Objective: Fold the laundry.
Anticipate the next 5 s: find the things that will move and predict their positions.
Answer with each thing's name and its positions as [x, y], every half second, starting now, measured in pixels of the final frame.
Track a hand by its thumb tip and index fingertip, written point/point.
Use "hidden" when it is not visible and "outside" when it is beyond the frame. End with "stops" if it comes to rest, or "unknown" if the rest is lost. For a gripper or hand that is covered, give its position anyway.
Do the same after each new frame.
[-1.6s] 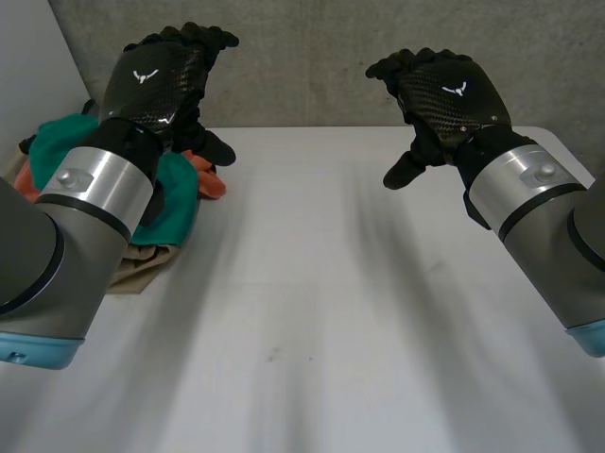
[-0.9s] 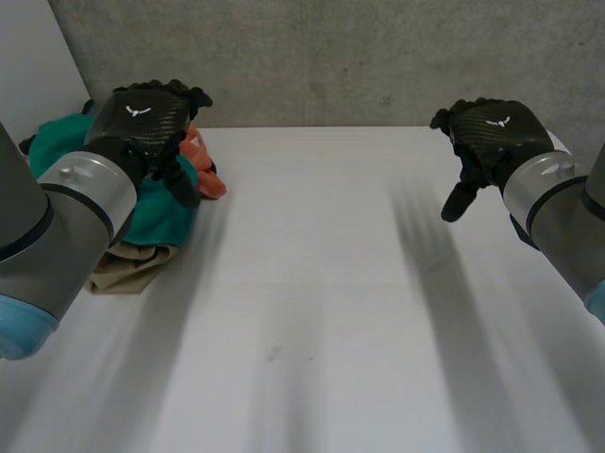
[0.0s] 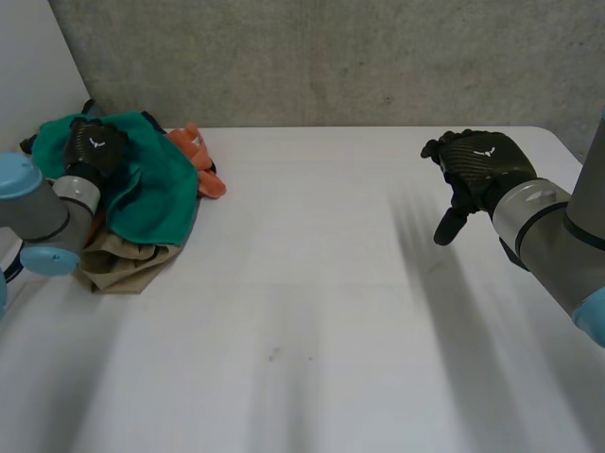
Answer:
green towel: [123, 176] [235, 231] [348, 286] [369, 296] [361, 284] [337, 230] [327, 193] [323, 175] [361, 240] [369, 288] [371, 297]
left robot hand: [115, 176]/[126, 141] [216, 222]/[235, 160] [317, 269]/[344, 180] [337, 298]/[364, 228] [335, 287]/[359, 238] [326, 166]/[351, 106] [322, 118]/[347, 63] [312, 104]/[334, 49] [273, 189]/[289, 142] [235, 256]/[251, 183] [215, 308]/[233, 233]
right robot hand: [441, 240]/[423, 154] [452, 232]/[436, 146] [464, 223]/[448, 138] [481, 273]/[457, 191] [495, 319]/[465, 241] [433, 314]/[427, 238] [348, 300]/[364, 233] [357, 233]/[364, 184] [428, 167]/[422, 155] [482, 289]/[446, 232] [496, 321]/[454, 266]

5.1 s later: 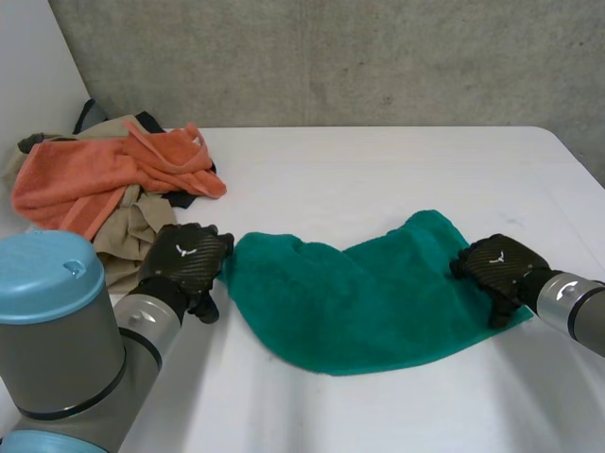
green towel: [371, 297] [378, 290] [386, 282] [389, 271] [384, 246] [365, 198] [372, 232] [378, 267] [383, 294] [385, 293] [395, 282]
left robot hand: [212, 318]/[230, 243] [230, 326]/[250, 258] [249, 333]/[271, 273] [250, 294]/[270, 244] [233, 216]/[247, 176] [201, 148]/[213, 109] [216, 217]/[230, 173] [232, 287]/[248, 236] [249, 344]/[268, 290] [253, 322]/[274, 281] [228, 252]/[246, 219]
right robot hand: [496, 323]/[455, 271] [511, 304]/[477, 264] [525, 286]/[499, 257] [552, 274]/[528, 249] [578, 240]/[557, 214] [573, 138]/[560, 116] [556, 179]/[540, 156] [539, 219]/[521, 195] [524, 253]/[505, 228] [527, 257]/[508, 231] [546, 240]/[526, 218]

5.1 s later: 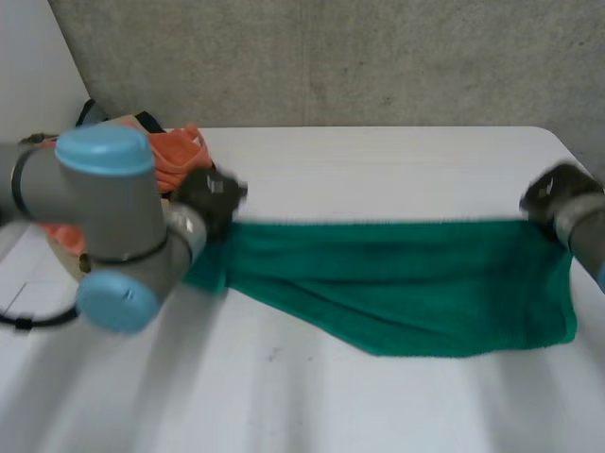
green towel: [397, 279] [345, 42] [363, 206] [380, 281] [381, 280] [378, 274] [377, 273] [376, 271] [406, 275] [416, 281] [375, 283]
left robot hand: [222, 236]/[239, 204] [175, 33]/[189, 6] [190, 250]/[215, 214] [208, 309]/[237, 272] [227, 261]/[253, 213] [229, 242]/[253, 181] [220, 244]/[244, 174] [211, 246]/[236, 167] [206, 248]/[233, 163] [228, 253]/[259, 164] [263, 262]/[298, 169]
right robot hand: [550, 236]/[530, 215] [579, 26]/[567, 5] [577, 237]/[551, 207] [582, 300]/[552, 269] [548, 252]/[527, 216] [532, 242]/[515, 202] [550, 264]/[530, 225] [568, 285]/[544, 248] [566, 249]/[544, 216] [499, 237]/[468, 193] [386, 298]/[336, 236]

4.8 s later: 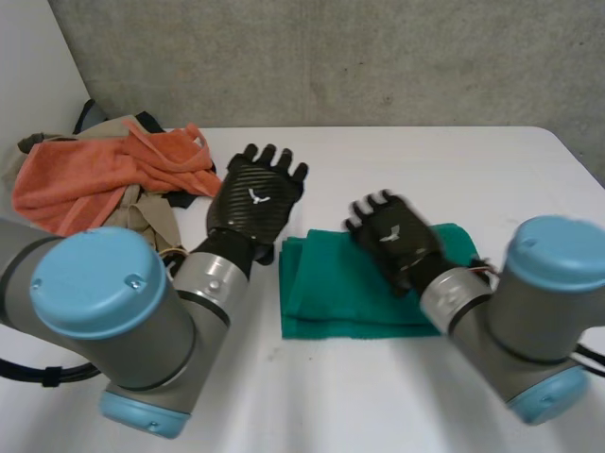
green towel: [380, 283] [365, 284] [354, 285] [354, 285] [354, 285] [359, 277] [377, 261] [526, 197] [581, 198] stops
left robot hand: [266, 260]/[302, 168] [259, 265]/[290, 172] [269, 279]/[294, 189] [324, 318]/[343, 240] [310, 288]/[343, 205] [322, 267]/[366, 180] [331, 262]/[379, 171] [338, 255]/[390, 157] [373, 261]/[436, 149] [320, 215]/[366, 103] [197, 184]/[217, 102]
right robot hand: [399, 292]/[348, 225] [359, 312]/[312, 260] [345, 324]/[305, 277] [395, 311]/[374, 243] [411, 320]/[392, 246] [414, 309]/[397, 247] [418, 268]/[409, 225] [550, 213]/[556, 176] outside outside [497, 222]/[470, 137]

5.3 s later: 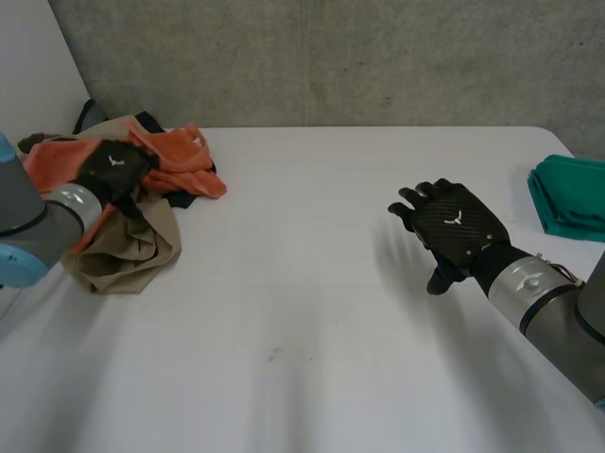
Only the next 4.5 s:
orange towel: [112, 176] [121, 171] [299, 229] [320, 243] [320, 243] [314, 233] [209, 195] [125, 164] stops
khaki shorts: [106, 212] [120, 208] [327, 284] [333, 291] [333, 291] [326, 283] stops
left robot hand: [138, 216]/[156, 161] [190, 205]/[213, 165] [361, 233]/[391, 174] [321, 226]/[362, 129] [315, 261]/[356, 184] [299, 239]/[321, 205] [233, 203]/[250, 149] [203, 216]/[224, 141] [219, 263]/[243, 216] [219, 137]/[236, 64]
right robot hand: [433, 290]/[391, 209] [442, 288]/[402, 207] [467, 274]/[436, 192] [477, 271]/[447, 189] [464, 288]/[431, 198] [458, 310]/[423, 223] [458, 311]/[423, 224] [459, 306]/[424, 219] [428, 356]/[373, 274] [468, 277]/[435, 186]

